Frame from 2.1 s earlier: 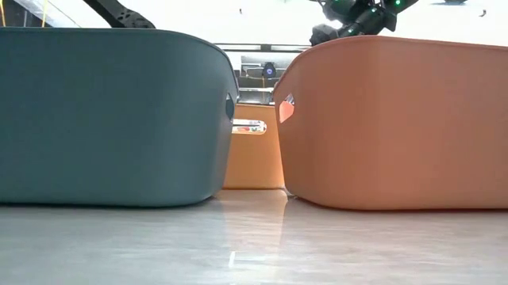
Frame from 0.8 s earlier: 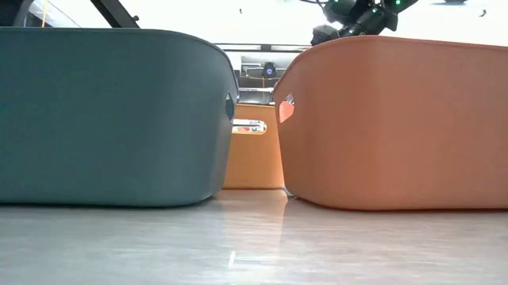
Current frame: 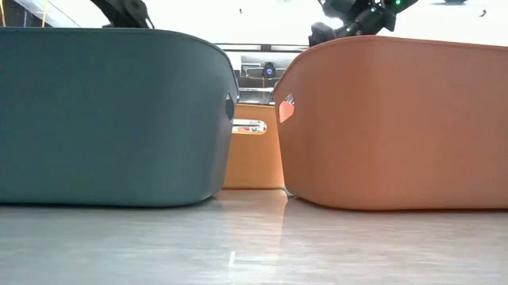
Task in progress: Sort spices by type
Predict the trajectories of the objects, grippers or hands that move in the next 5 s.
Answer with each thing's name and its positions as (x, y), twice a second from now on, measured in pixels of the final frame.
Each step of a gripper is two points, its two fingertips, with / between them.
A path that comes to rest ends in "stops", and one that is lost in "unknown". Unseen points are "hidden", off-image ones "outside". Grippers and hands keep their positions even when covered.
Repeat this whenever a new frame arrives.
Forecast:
left gripper: (149, 119)/(170, 111) (194, 73)/(214, 59) (298, 28)/(326, 15) (359, 46)/(392, 32) (375, 84)/(407, 69) (385, 111)/(417, 99) (385, 120)/(426, 103) (382, 111)/(429, 87) (354, 75)/(390, 48) (246, 27)/(266, 6) (145, 8)/(168, 0)
right gripper: (306, 68)/(333, 78) (295, 37)/(319, 60) (324, 9)/(332, 41) (339, 8)/(346, 38) (344, 8)/(350, 36) (346, 8)/(351, 35) (346, 8)/(351, 35) (346, 6)/(352, 32) stops

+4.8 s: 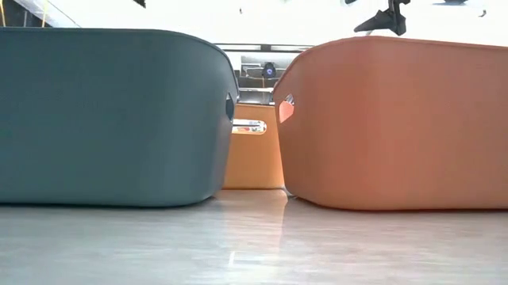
left gripper: (145, 8)/(168, 0) outside outside outside outside outside outside outside outside outside (226, 119)/(251, 113)
right gripper: (345, 2)/(354, 31) (345, 3)/(354, 31) (346, 4)/(355, 31) (349, 8)/(357, 34) (350, 9)/(359, 36) (350, 10)/(359, 36) (351, 10)/(360, 36) (351, 11)/(361, 37) (351, 14)/(363, 39) (351, 17)/(364, 41) (348, 21)/(364, 45)

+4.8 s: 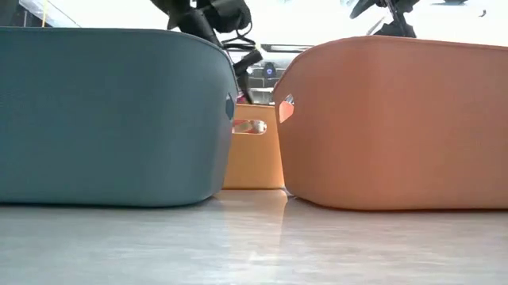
red spice bottle: (244, 120) (236, 135) (230, 144) hidden hidden hidden hidden hidden hidden hidden hidden
left gripper: (229, 112)/(253, 105) (223, 129)/(248, 124) (216, 138)/(242, 133) (209, 136)/(245, 130) (204, 105)/(243, 97) (163, 79)/(202, 74) (143, 85)/(184, 82) (111, 79)/(155, 84) (102, 67)/(148, 70) (100, 66)/(147, 68) (103, 62)/(147, 63)
right gripper: (351, 18)/(365, 43) (343, 26)/(362, 47) (339, 29)/(361, 49) (338, 30)/(361, 49) (335, 31)/(357, 50) (295, 32)/(316, 49) (252, 76)/(278, 85) (250, 119)/(274, 123) (254, 149)/(278, 152) (254, 159)/(274, 161) (254, 158)/(272, 160)

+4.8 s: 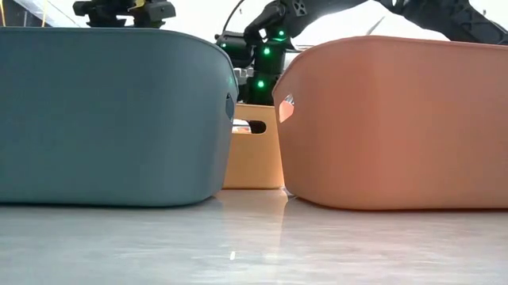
left gripper: (99, 65)/(146, 66) (109, 58)/(148, 59) (119, 51)/(149, 51) (131, 48)/(157, 41) (197, 46)/(219, 44) (197, 41)/(218, 38) (194, 38)/(215, 32) (164, 9)/(186, 6) outside outside outside
right gripper: (254, 165)/(271, 166) (254, 148)/(272, 150) (254, 132)/(273, 135) (300, 93)/(321, 98) (385, 99)/(409, 103) (385, 131)/(409, 135) (376, 152)/(400, 156) (376, 158)/(396, 161) (319, 110)/(337, 113) (247, 49)/(263, 53) (191, 10)/(206, 15)

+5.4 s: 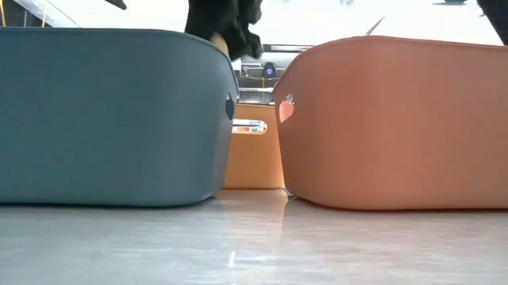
teal plastic bin: (114, 116) (118, 115) (131, 115) stops
dark spice jar with gold stripe: (205, 52) hidden hidden hidden hidden hidden hidden hidden hidden (258, 34) (260, 49)
left gripper: (125, 9)/(141, 0) (133, 17)/(148, 2) (130, 19)/(144, 6) (124, 21)/(137, 8) (124, 17)/(136, 4) (124, 18)/(135, 4) (123, 18)/(133, 3) (123, 18)/(133, 3) (121, 15)/(129, 0) (117, 7)/(125, 0) (96, 33)/(124, 28)
right gripper: (198, 51)/(213, 57) (198, 85)/(216, 90) (210, 80)/(229, 85) (217, 62)/(237, 66) outside outside outside outside outside (245, 32)/(266, 36) (248, 47)/(268, 52)

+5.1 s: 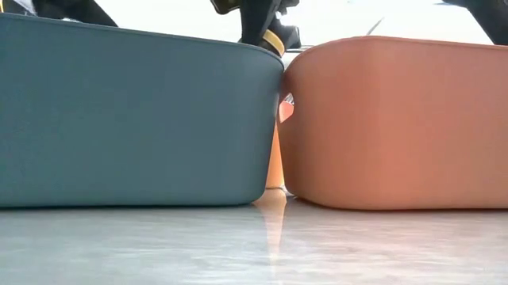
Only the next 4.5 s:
dark spice jar with gold stripe: (260, 52) (254, 70) hidden hidden hidden hidden hidden hidden hidden hidden
left gripper: (91, 38)/(124, 33) (119, 36)/(159, 41) (117, 29)/(163, 39) (125, 30)/(172, 42) (119, 43)/(165, 52) (125, 50)/(163, 58) (126, 51)/(163, 59) (123, 48)/(162, 56) (124, 20)/(160, 25) (110, 11)/(129, 0)
right gripper: (248, 50)/(268, 55) (245, 70)/(265, 74) (243, 71)/(264, 76) (242, 71)/(262, 76) (241, 71)/(262, 77) (241, 72)/(263, 78) (241, 72)/(265, 79) (244, 61)/(273, 78) (255, 23)/(274, 60) (263, 14)/(275, 48)

